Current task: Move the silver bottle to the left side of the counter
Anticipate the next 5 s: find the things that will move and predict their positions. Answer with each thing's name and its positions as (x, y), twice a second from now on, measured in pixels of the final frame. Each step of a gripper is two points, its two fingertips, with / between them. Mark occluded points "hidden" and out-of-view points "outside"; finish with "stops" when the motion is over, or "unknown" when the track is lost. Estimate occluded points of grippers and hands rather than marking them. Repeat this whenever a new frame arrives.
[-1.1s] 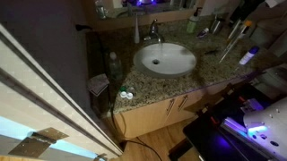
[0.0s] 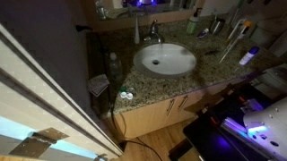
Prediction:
silver bottle with orange cap: (235, 42) (235, 42) (235, 42) (235, 42) (235, 42) (235, 42) (239, 34) (245, 20) (248, 4) (228, 7) (210, 14)
black robot gripper: (250, 4)/(265, 4) (246, 17)/(263, 19) (243, 19)/(260, 24) (240, 23)/(257, 29) (239, 26)/(254, 30) (242, 26)/(252, 30) (246, 19)/(255, 23) (251, 9)/(260, 12) outside outside outside

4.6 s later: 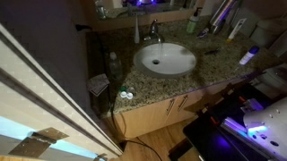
silver bottle with orange cap: (223, 9) (206, 15) (190, 22) (186, 26) (155, 35) (153, 39) (138, 45) (127, 49) (125, 52) (124, 54) (123, 56)
black robot gripper: outside outside (188, 9)/(198, 10) (186, 13)/(196, 15) (152, 24)/(162, 25) (150, 28)/(161, 29) (134, 35)/(144, 35) (121, 41)/(131, 40) (120, 44)/(130, 43) (118, 47)/(128, 45) (117, 48)/(127, 47)

